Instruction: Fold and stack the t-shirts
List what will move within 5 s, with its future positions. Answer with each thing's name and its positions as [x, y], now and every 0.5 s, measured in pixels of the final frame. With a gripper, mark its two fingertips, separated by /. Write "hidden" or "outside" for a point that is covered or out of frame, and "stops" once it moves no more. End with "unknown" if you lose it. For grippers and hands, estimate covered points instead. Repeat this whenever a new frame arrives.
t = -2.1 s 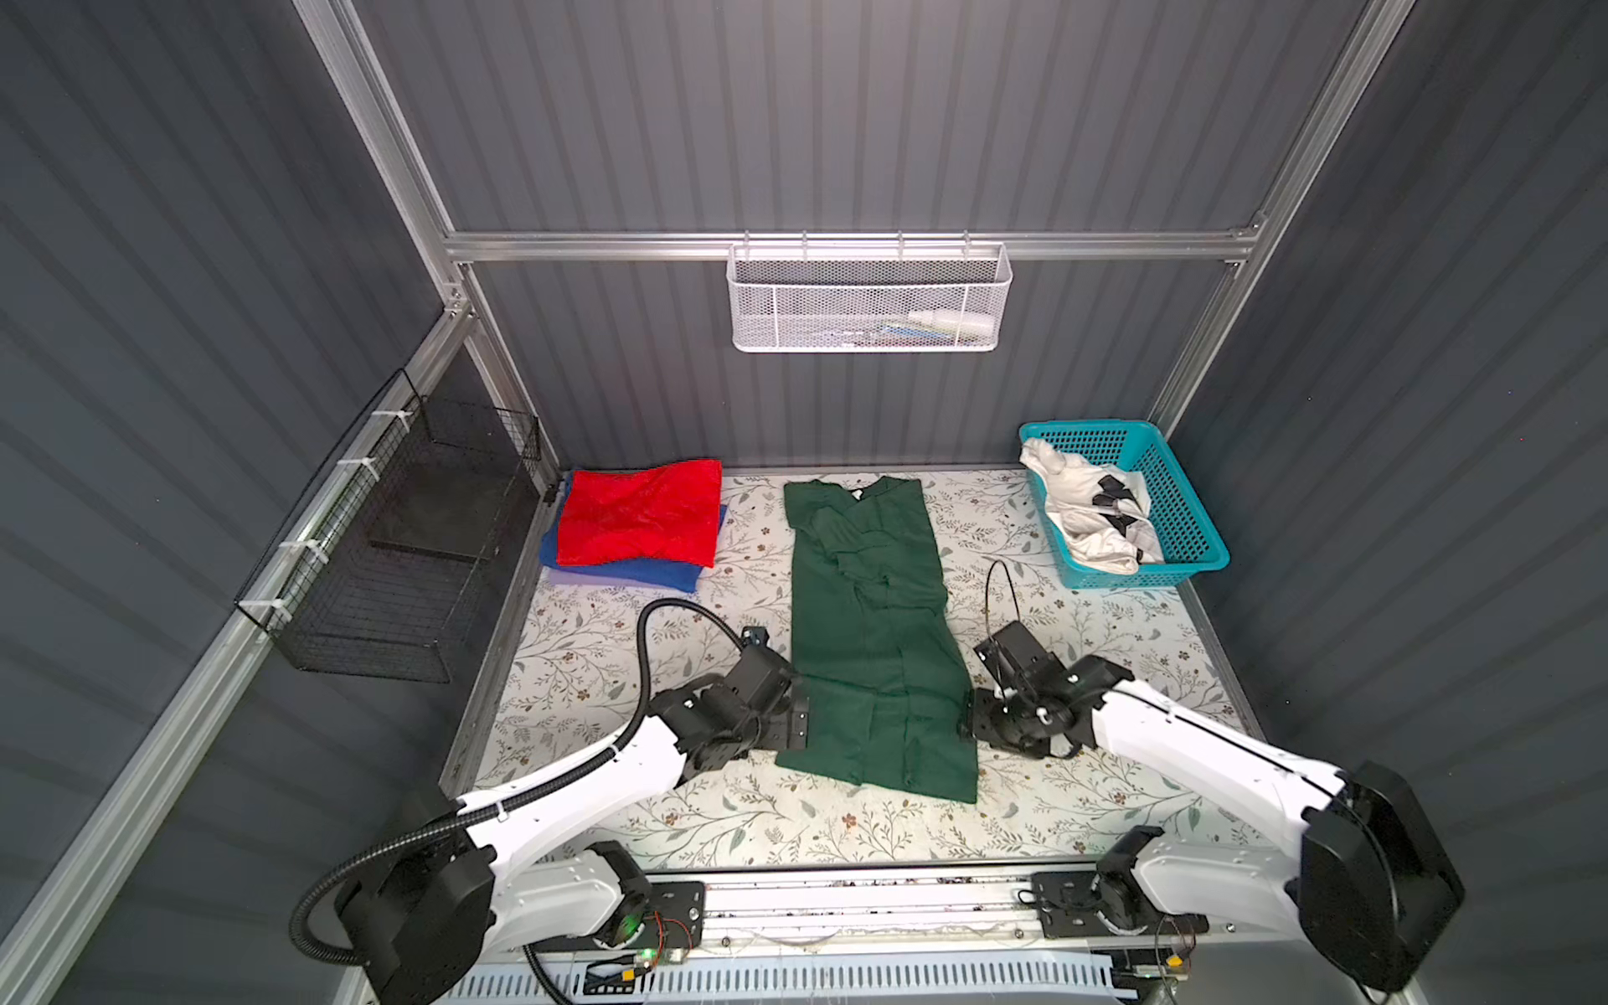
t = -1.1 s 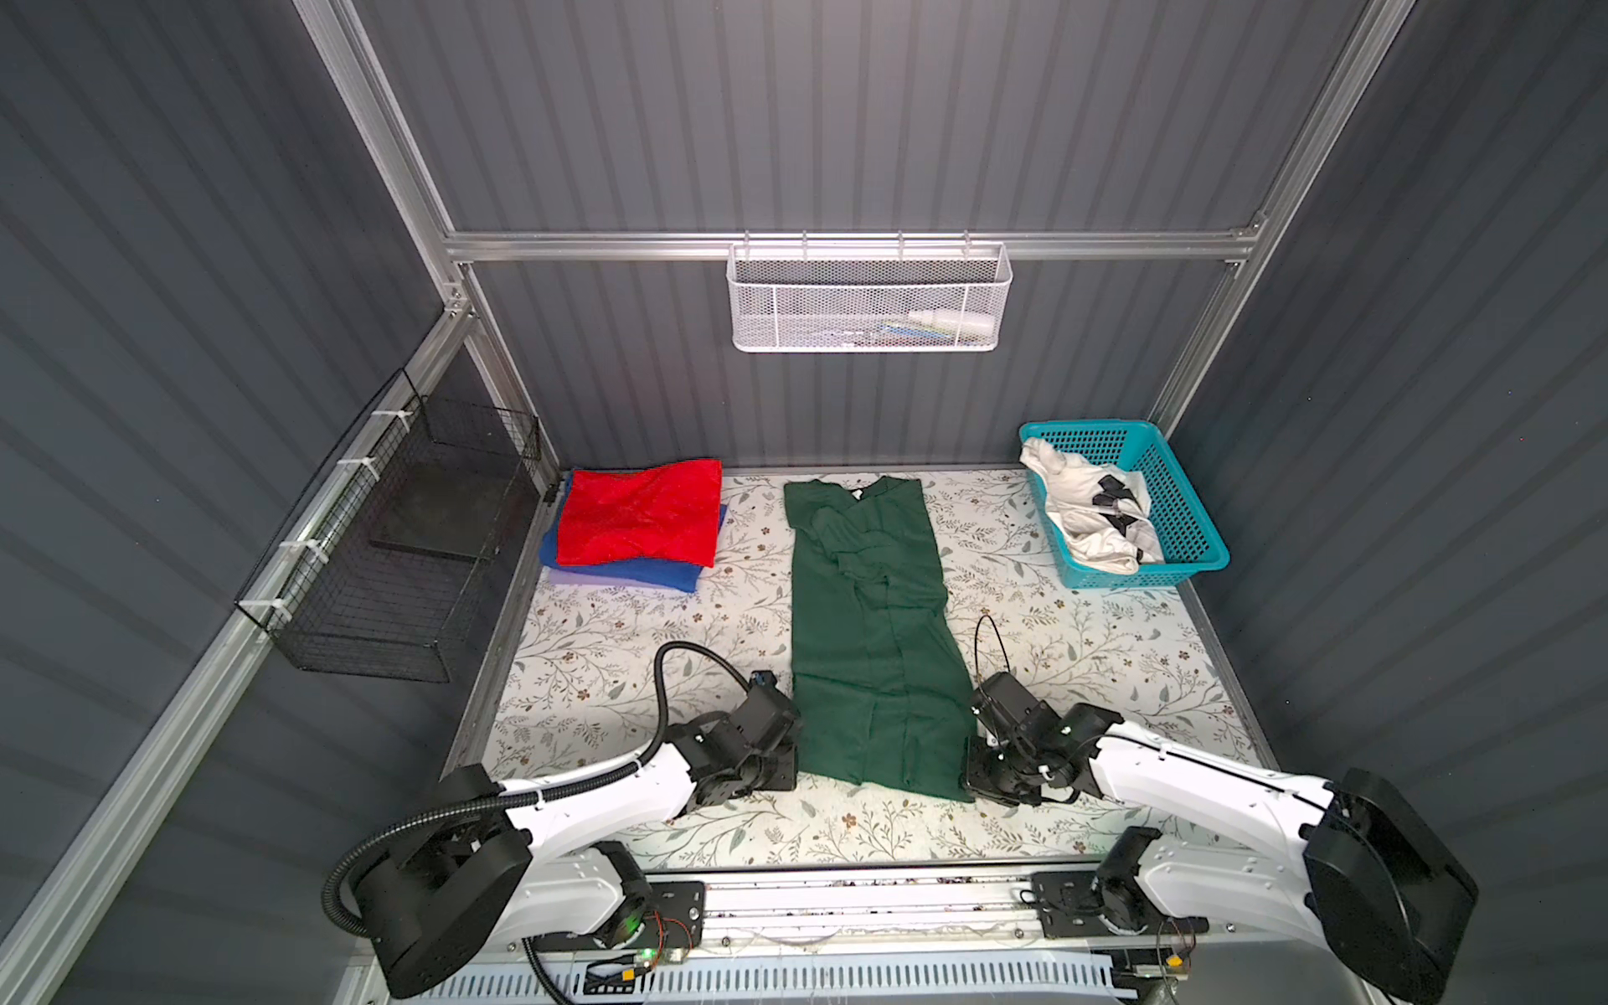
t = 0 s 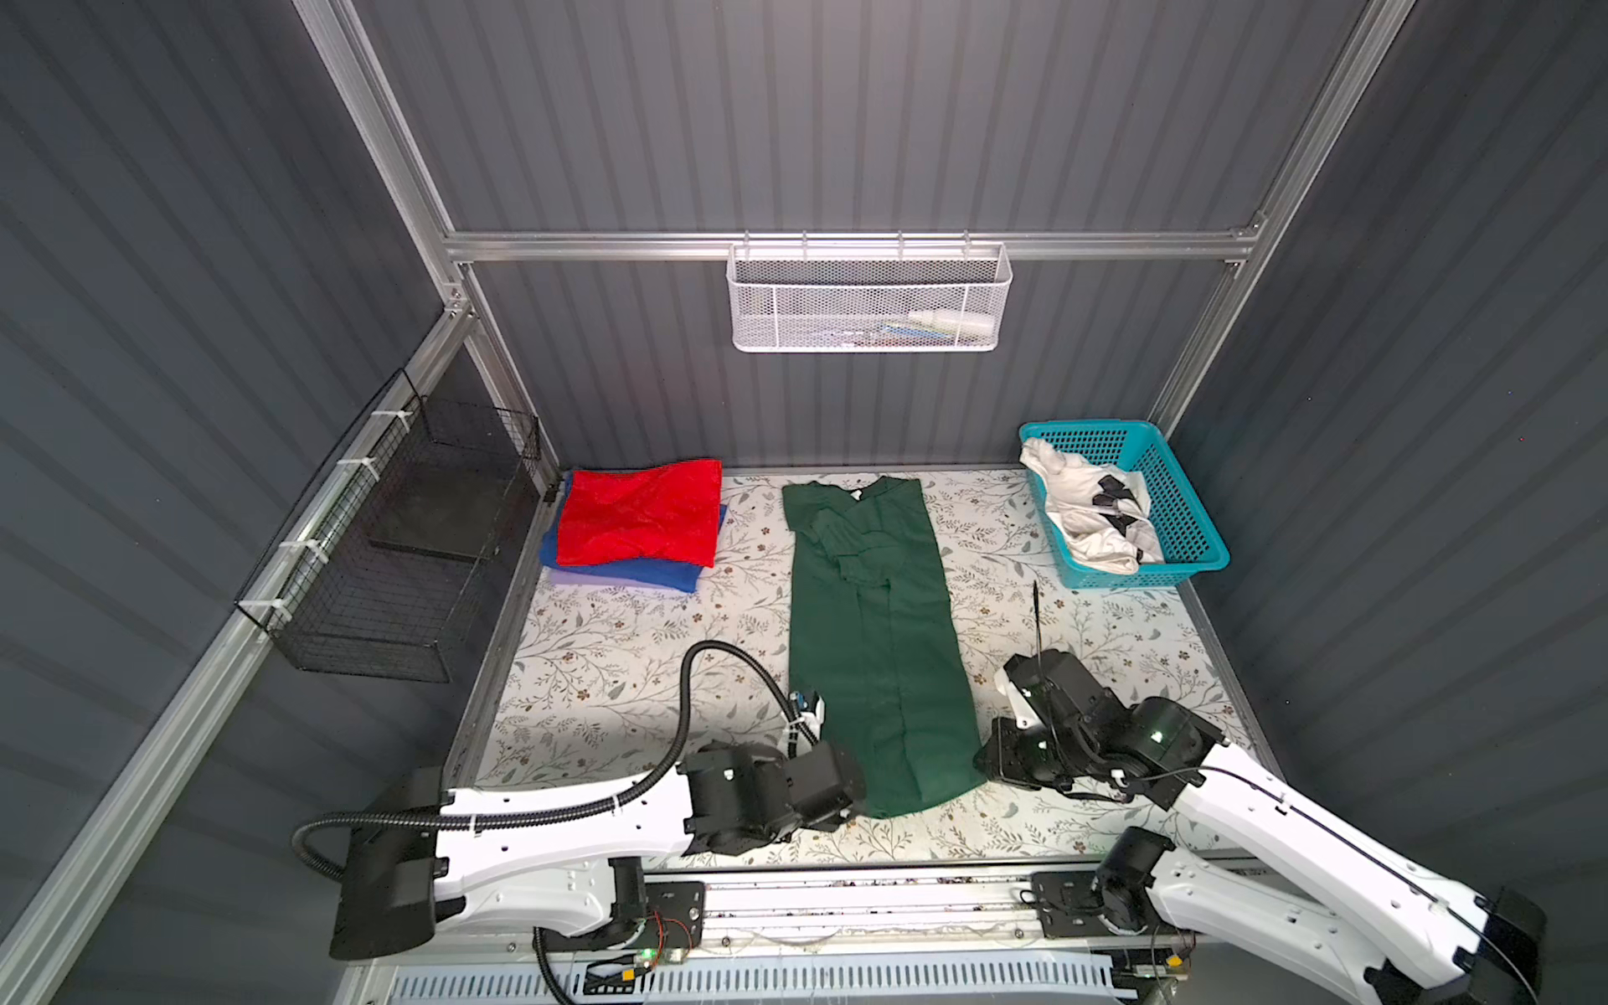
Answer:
dark green t-shirt: [879, 653] [884, 661] [877, 641] [875, 615] [874, 603] stops
left gripper: [854, 809]/[854, 799] [872, 824]/[872, 814] [854, 769]/[854, 759] [839, 693]/[841, 683] [821, 640]/[823, 632] [810, 619]/[813, 612] [817, 604]/[820, 596] [811, 609]/[815, 581] [789, 659]/[790, 620] [805, 699]/[800, 663] [812, 697]/[805, 668]
right gripper: [980, 764]/[980, 754] [990, 771]/[990, 761] [975, 744]/[975, 734] [971, 679]/[971, 669] [963, 630]/[963, 622] [958, 607]/[960, 601] [957, 601]/[960, 594] [981, 607]/[954, 581] [1004, 658]/[970, 628] [991, 694]/[968, 669] [975, 699]/[954, 679]

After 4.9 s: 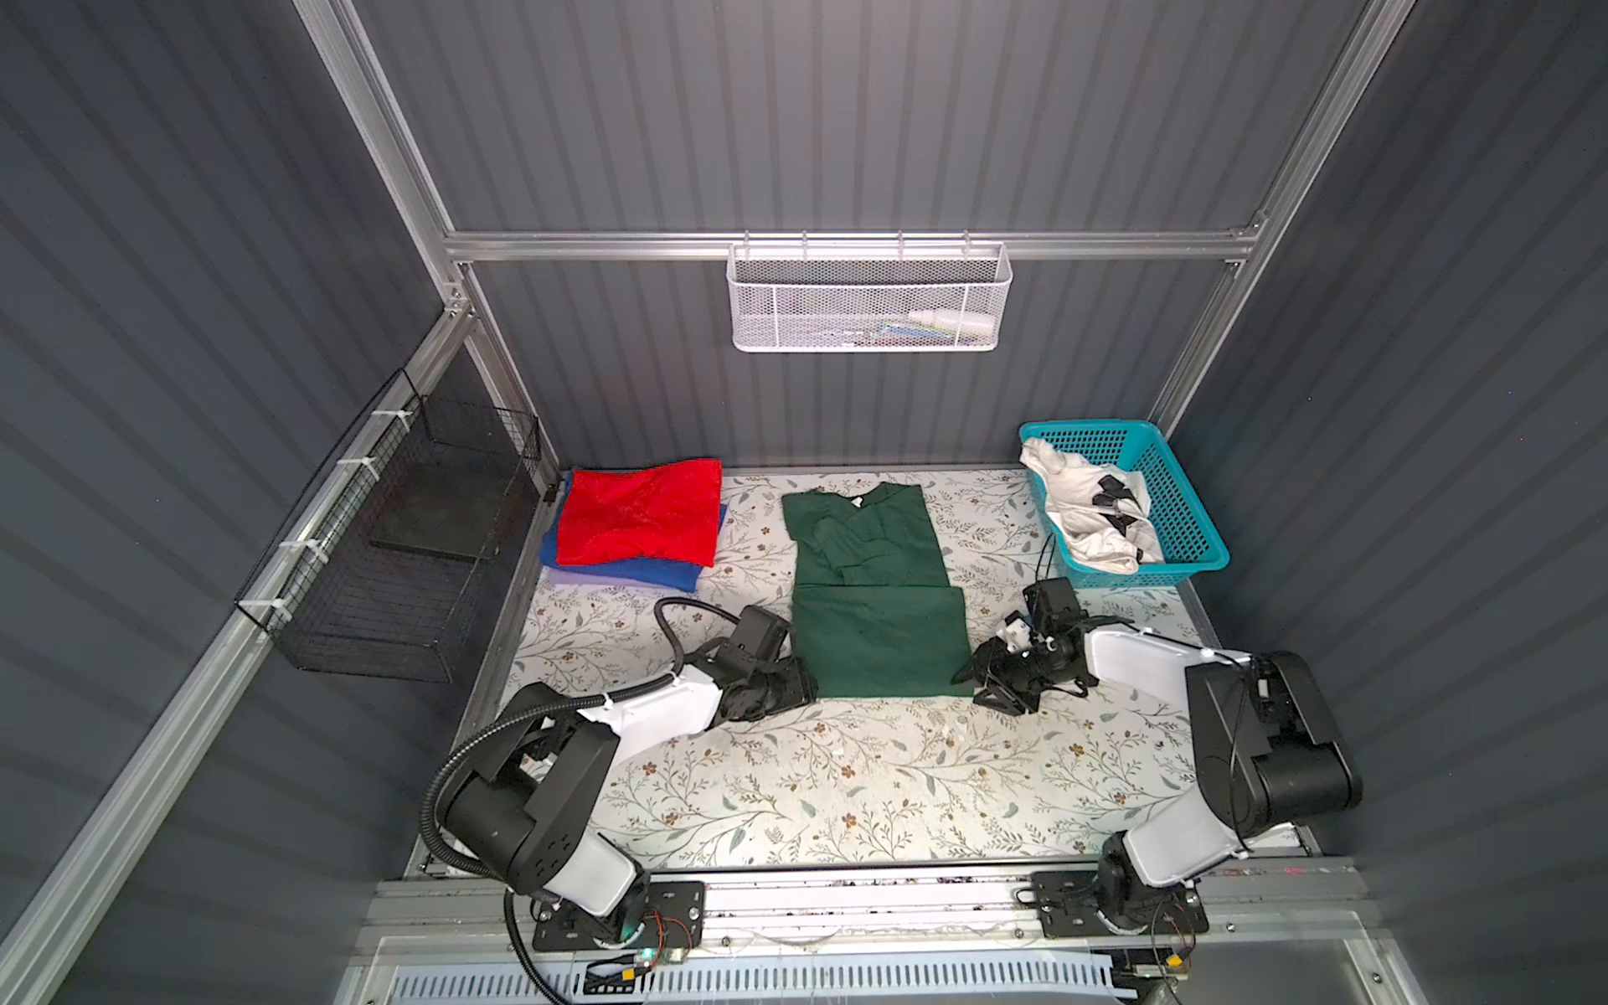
dark green t-shirt: [874, 598] [874, 598] [876, 602] [863, 595] [845, 611] [837, 636] [834, 655] [834, 653] [833, 642] stops
left gripper: [812, 698]/[804, 666] [814, 693]/[809, 676] [816, 698]/[813, 684] [800, 682]/[798, 672] [772, 686]/[770, 674] [752, 674]/[750, 662] [763, 676]/[763, 663] [771, 641]/[771, 630] [774, 600]/[779, 579] [776, 563]/[786, 528] [767, 620]/[779, 589]
right gripper: [977, 701]/[955, 678] [965, 693]/[952, 681] [965, 693]/[959, 685] [963, 661]/[960, 654] [950, 659]/[948, 652] [945, 663]/[942, 656] [919, 649]/[916, 642] [905, 620]/[903, 613] [921, 610]/[901, 590] [940, 606]/[902, 570] [949, 618]/[909, 585]

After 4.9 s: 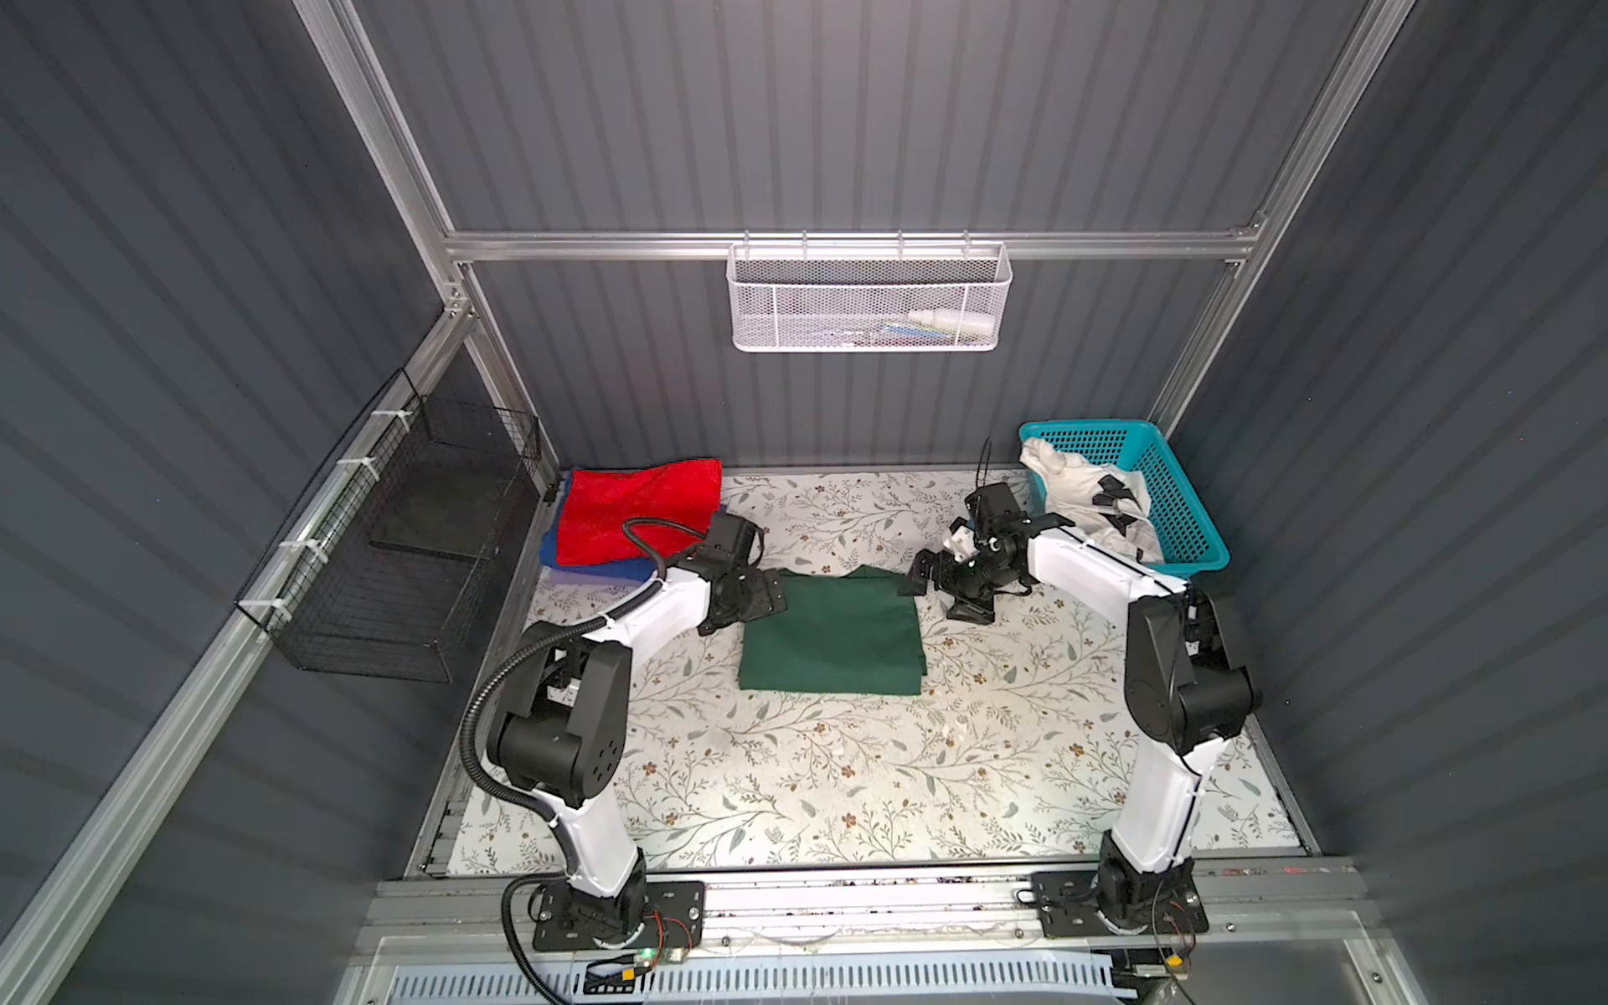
dark green t-shirt: [832, 633] [834, 633] [847, 624] [814, 582] [772, 550] [729, 522] [695, 497] [660, 490] [621, 505] [605, 517] [603, 520]
left gripper: [766, 618]/[779, 585] [769, 629]/[779, 605] [786, 596]/[792, 582] [787, 532]/[792, 521] [772, 497]/[778, 489] [743, 471]/[751, 464] [713, 450]/[722, 445] [691, 450]/[701, 445] [671, 467]/[681, 462] [658, 485]/[673, 478] [671, 523]/[703, 502]
right gripper: [950, 616]/[909, 583] [948, 627]/[907, 592] [954, 637]/[911, 602] [957, 638]/[910, 607] [959, 646]/[911, 617] [960, 653]/[912, 625] [960, 656]/[912, 628] [960, 656]/[912, 628] [960, 656]/[912, 628] [958, 653]/[911, 627] [962, 638]/[914, 613]

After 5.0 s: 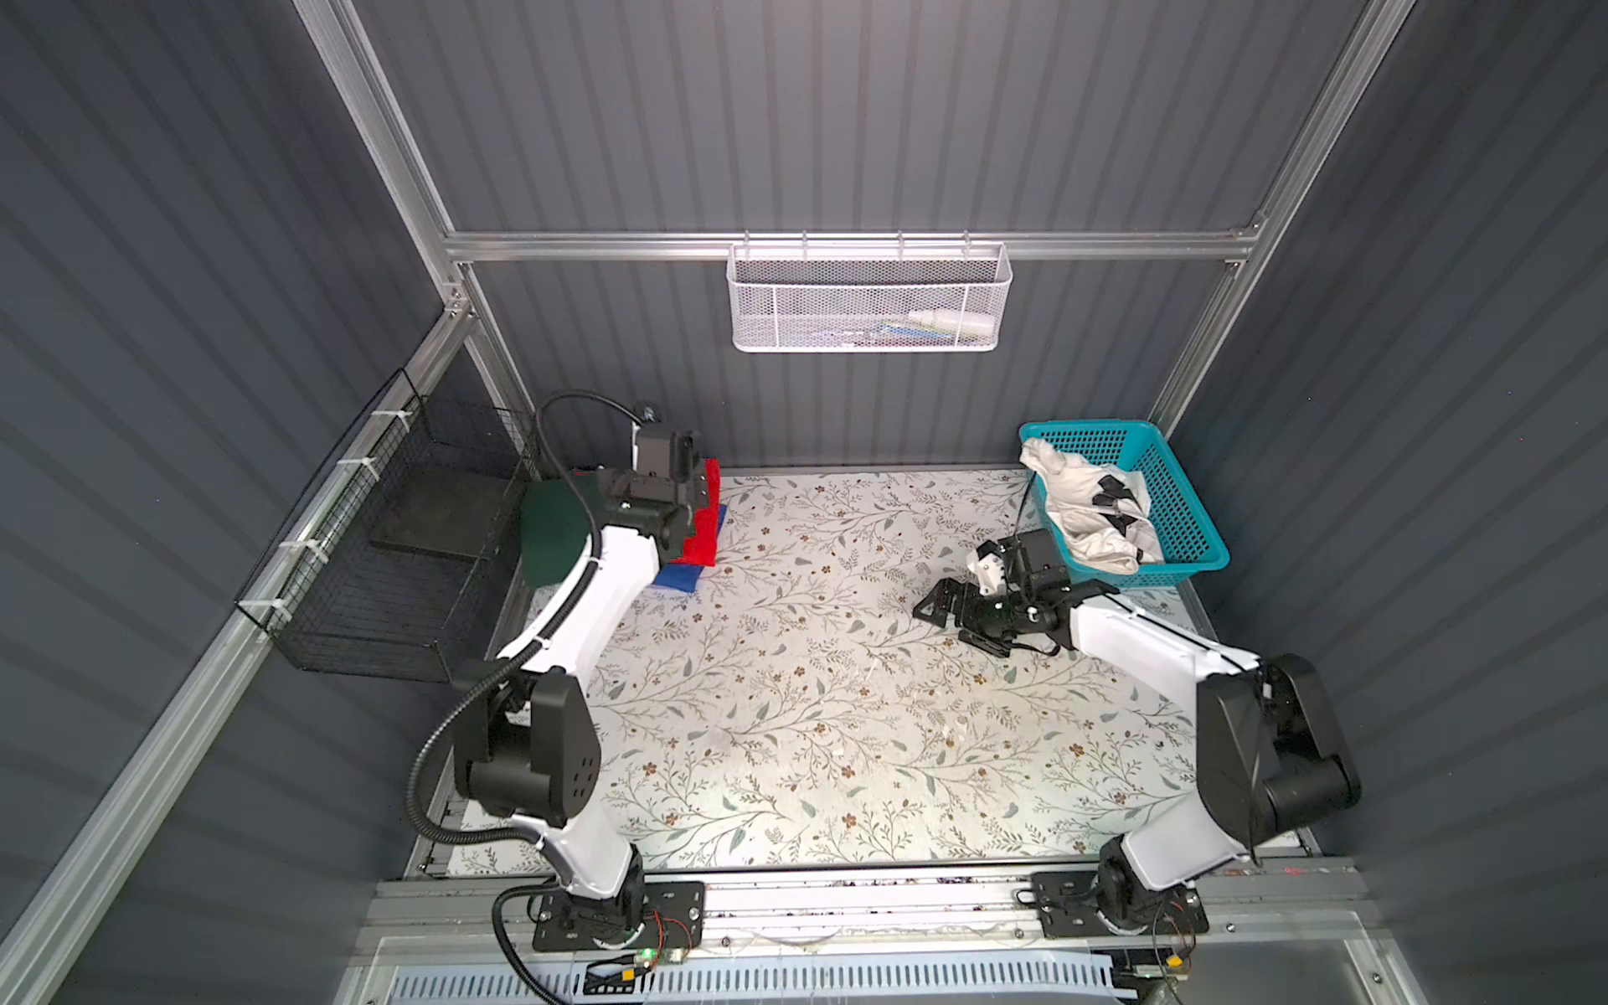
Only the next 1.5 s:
left gripper: [671, 523]/[703, 502] [621, 616]/[711, 608] [606, 622]/[694, 614] [598, 626]/[683, 618]
right gripper: [962, 638]/[914, 613] [985, 618]/[967, 575] [1027, 640]/[1069, 621] [1053, 653]/[1131, 648]

